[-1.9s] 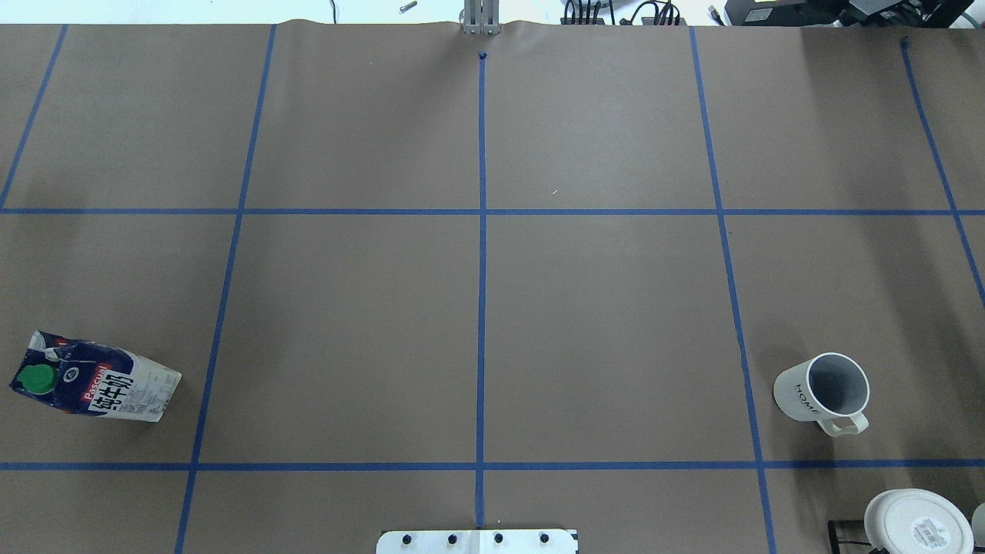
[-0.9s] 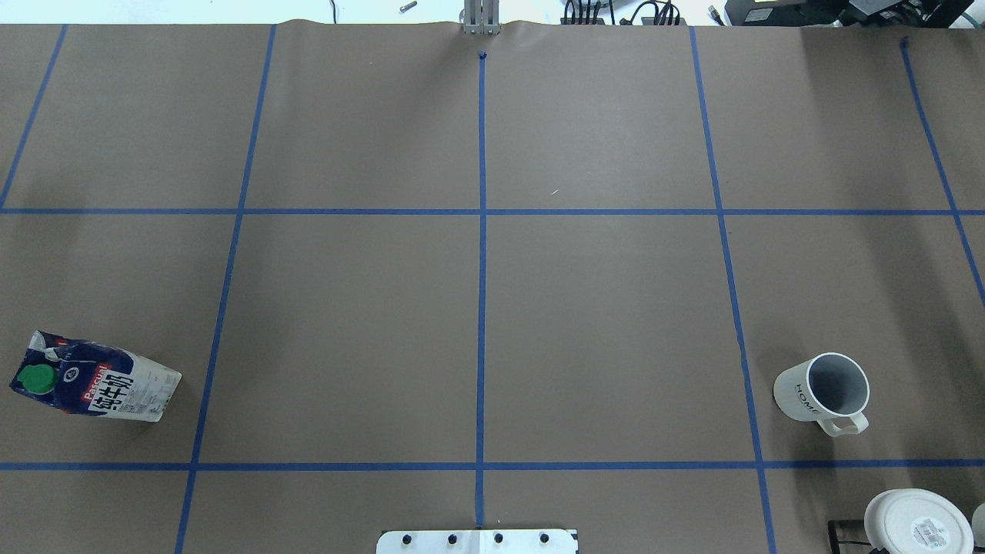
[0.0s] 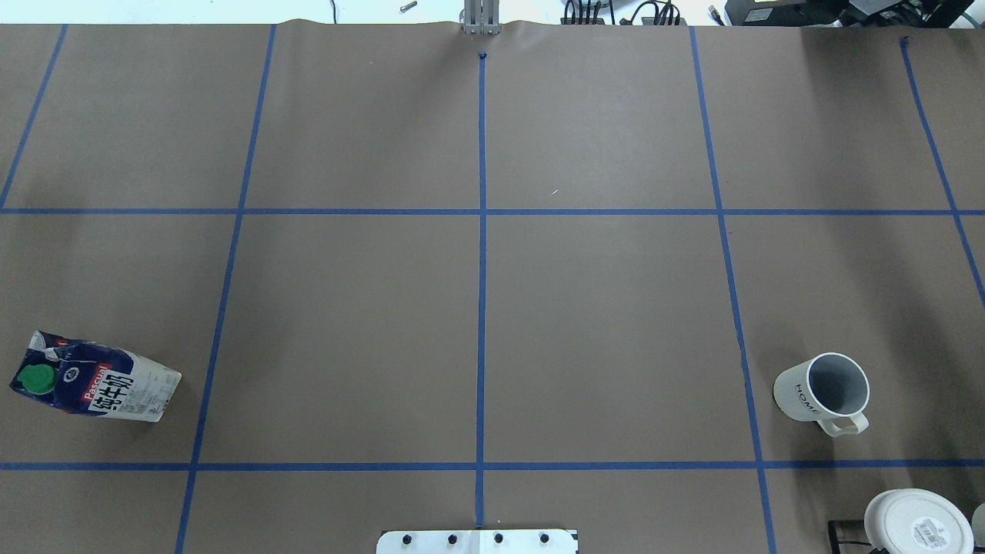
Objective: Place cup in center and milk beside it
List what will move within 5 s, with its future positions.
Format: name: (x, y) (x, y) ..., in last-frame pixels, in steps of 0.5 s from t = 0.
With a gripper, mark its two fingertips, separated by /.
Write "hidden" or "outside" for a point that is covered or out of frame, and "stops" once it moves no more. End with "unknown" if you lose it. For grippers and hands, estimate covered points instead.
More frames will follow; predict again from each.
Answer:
white mug: (822, 391) (822, 391) (822, 391) (821, 391) (820, 390) (819, 390) (783, 333) (723, 237) (629, 155) (537, 166) (492, 182)
robot's right gripper: outside (910, 194)/(962, 182) (842, 262)/(881, 241) (844, 345)/(870, 314) (833, 373)/(858, 339) (830, 377)/(843, 359) (842, 352)/(843, 351) (783, 240)/(785, 239) (652, 140)/(654, 140) (548, 153)/(551, 153) (515, 178)/(517, 178)

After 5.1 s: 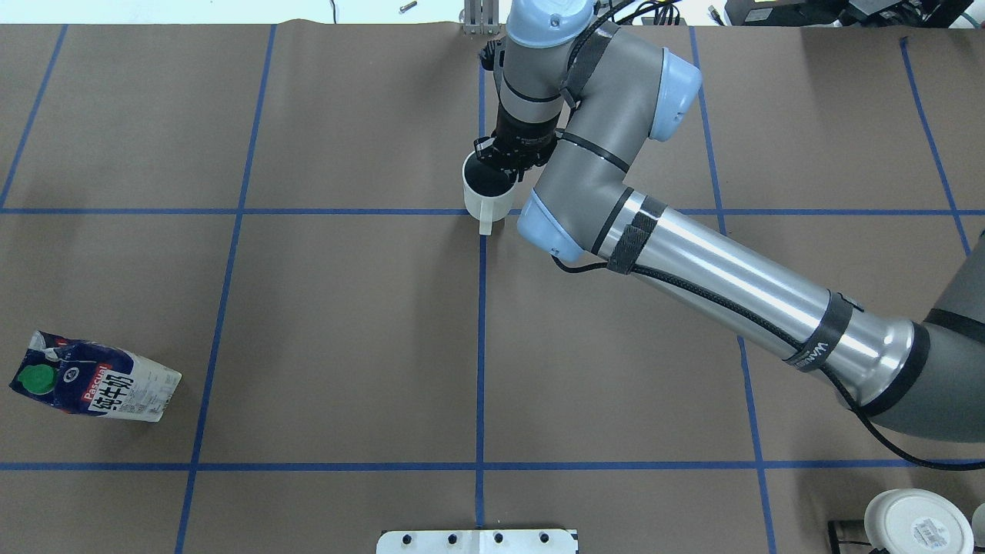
robot's left gripper: outside outside outside outside outside/(17, 268) (38, 331)/(101, 345) (33, 344)/(95, 363) (11, 351)/(74, 372) (24, 360)/(86, 381) (41, 359)/(102, 379) (63, 366)/(103, 379)
robot's right gripper: (514, 180)/(516, 180) (519, 186)/(523, 185) (522, 175)/(559, 169) (601, 138)/(661, 136) (665, 137)/(726, 137) (680, 142)/(740, 143) (680, 146)/(741, 147) (679, 156)/(740, 157) stops

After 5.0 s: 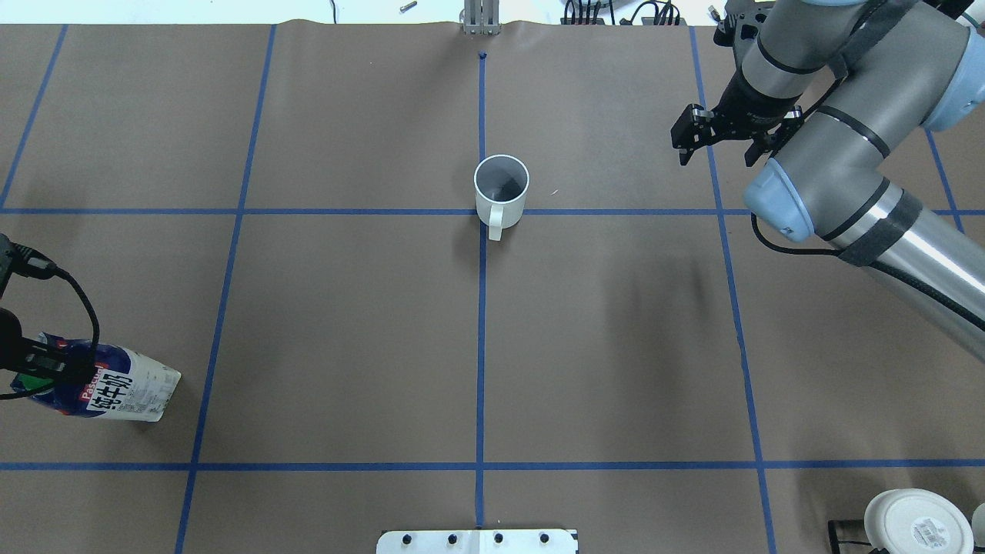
blue and white milk carton: (95, 379) (109, 355) (157, 317) (253, 260) (330, 219) (406, 178) (437, 180) (446, 186) stops
robot's left gripper: (63, 366)/(103, 379) (58, 355)/(88, 364) (126, 298)/(159, 305) (238, 229)/(270, 235) (343, 170)/(374, 172) (396, 147)/(425, 148) (422, 158)/(450, 157) (433, 168)/(462, 167) (401, 133)/(464, 130) (201, 113)/(267, 104) outside/(9, 165)
robot's right gripper: (683, 163)/(743, 163) (683, 162)/(743, 162) (683, 161)/(743, 162) (686, 161)/(746, 162) (687, 162)/(747, 162) (688, 163)/(748, 164) (690, 165)/(750, 166) (690, 166)/(750, 166) (690, 164)/(750, 165) (712, 147)/(773, 149) (769, 140)/(833, 141)

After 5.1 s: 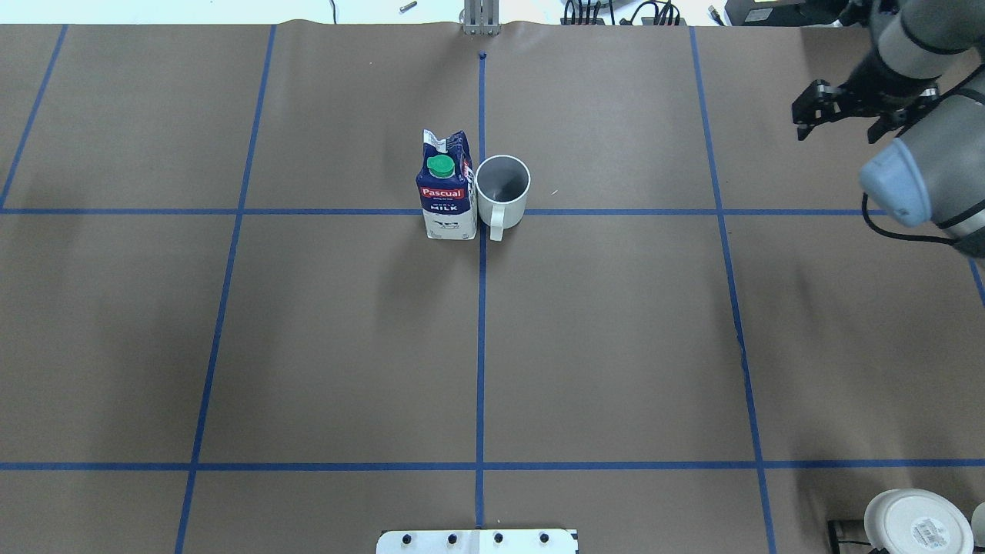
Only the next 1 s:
robot's right gripper: (807, 136)/(872, 138) (935, 145)/outside outside

